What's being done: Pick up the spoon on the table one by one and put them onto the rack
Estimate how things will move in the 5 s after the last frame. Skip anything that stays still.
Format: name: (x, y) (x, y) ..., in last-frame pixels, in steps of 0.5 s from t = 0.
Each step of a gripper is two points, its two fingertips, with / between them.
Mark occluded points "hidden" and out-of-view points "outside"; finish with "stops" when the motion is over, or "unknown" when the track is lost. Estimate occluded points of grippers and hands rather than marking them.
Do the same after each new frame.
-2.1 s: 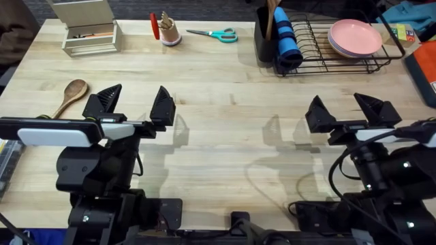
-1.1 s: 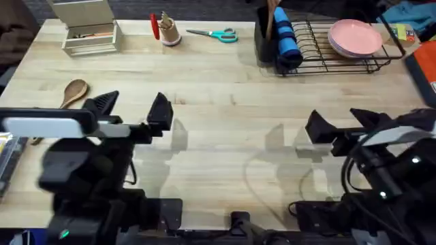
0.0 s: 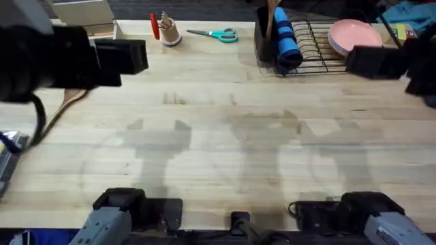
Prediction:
robot's left gripper: (76, 48)/(132, 50) (83, 46)/(136, 48) (63, 49)/(118, 49) (11, 64)/(65, 53) outside/(44, 64) (21, 83)/(64, 80) (27, 95)/(66, 93) (45, 101)/(77, 98) (52, 103)/(78, 100) (50, 110)/(68, 106) (60, 105)/(61, 104)
robot's right gripper: (351, 52)/(396, 55) (351, 41)/(397, 42) (351, 41)/(397, 42) (349, 45)/(395, 46) (349, 45)/(395, 45) (352, 45)/(399, 45) (357, 45)/(406, 45) stops

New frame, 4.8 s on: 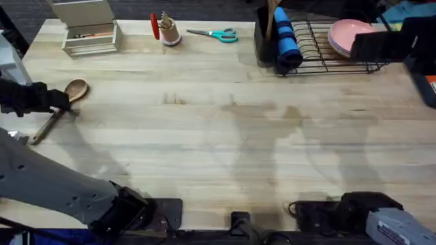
wooden spoon: (61, 110) (62, 109) (63, 109) (64, 107) (55, 77) (79, 36) (141, 23) (195, 11) (230, 5) (253, 6) (268, 11)
robot's left gripper: (53, 108)/(65, 105) (61, 104)/(61, 104) (63, 105)/(63, 105) (63, 104)/(63, 104) (49, 74)/(49, 74) (79, 25)/(79, 25) (151, 13)/(151, 13) outside outside outside outside

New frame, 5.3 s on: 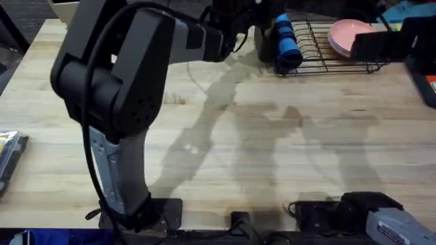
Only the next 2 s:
robot's left gripper: outside (275, 18)/(278, 18) (272, 21)/(279, 21) (271, 12)/(282, 14) (251, 19)/(270, 27)

